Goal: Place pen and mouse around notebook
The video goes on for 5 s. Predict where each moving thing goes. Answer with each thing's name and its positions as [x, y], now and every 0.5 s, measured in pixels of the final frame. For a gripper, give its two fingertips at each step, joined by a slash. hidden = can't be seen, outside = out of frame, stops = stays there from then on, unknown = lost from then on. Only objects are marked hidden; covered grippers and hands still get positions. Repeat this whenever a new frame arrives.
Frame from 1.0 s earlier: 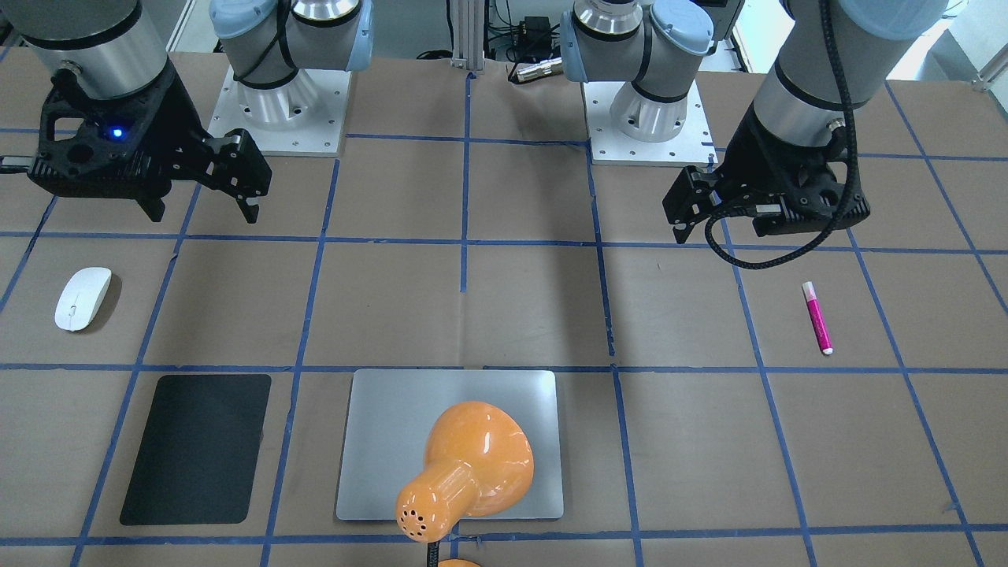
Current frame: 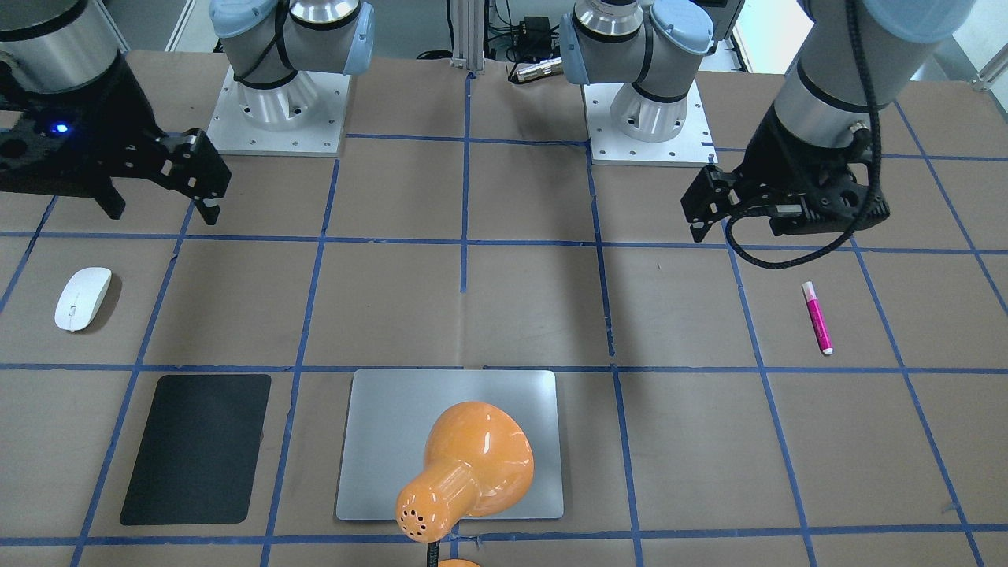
white computer mouse: [83, 298] [83, 298] [83, 298] [83, 298] [83, 298] [83, 298] [83, 298] [72, 306] [46, 327] [62, 356] [120, 392]
pink pen: [817, 318] [817, 318] [817, 318] [817, 318] [817, 318] [820, 318] [823, 318] [827, 314] [831, 304] [786, 291] [694, 274]
robot's left gripper: [767, 231]/[695, 236] [840, 257]/[784, 258] [856, 283]/[808, 286] [860, 302]/[811, 306] [848, 322]/[800, 321] [841, 323]/[796, 322] [829, 324]/[805, 323] [825, 323]/[816, 323] [832, 308]/[823, 308] [780, 290]/[770, 290] [678, 272]/[669, 274]
robot's right gripper: [215, 218]/[129, 213] [98, 209]/[16, 196] [1, 242]/outside [66, 286]/[4, 281] [95, 299]/[41, 294] [111, 299]/[58, 294] [112, 305]/[64, 300] [103, 306]/[68, 302] [68, 338]/[27, 335] [109, 401]/[64, 400] [184, 428]/[143, 424]

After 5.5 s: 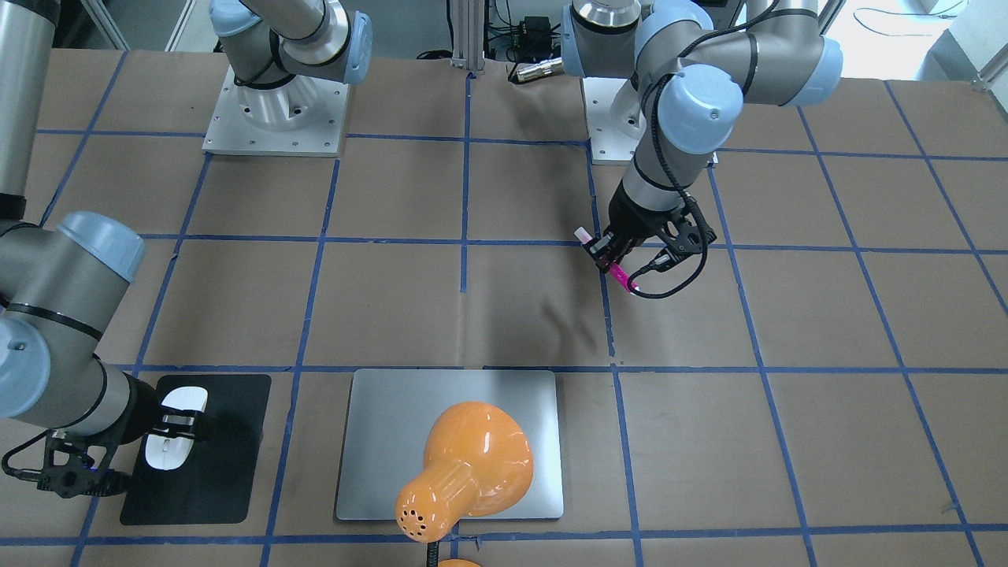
pink pen: [605, 258] [564, 273] [523, 289] [482, 304] [478, 310] [473, 315] stops
robot's left gripper: [589, 265]/[582, 270] [529, 271]/[524, 278] [492, 294]/[488, 301] [480, 307]/[478, 316] [473, 308]/[469, 326] [501, 302]/[483, 346] [588, 296]/[555, 331] [694, 258]/[640, 277] [736, 213]/[667, 222] [734, 194]/[661, 200] [735, 193]/[662, 200]
robot's right gripper: [206, 432]/[167, 429] [213, 435]/[175, 432] [215, 434]/[154, 428] [189, 365]/[120, 357] [162, 237]/[83, 226] [154, 179]/[70, 167] [254, 230]/[170, 218] [287, 261]/[201, 257] [269, 261]/[181, 260] [254, 260]/[166, 258] [254, 260]/[166, 258]

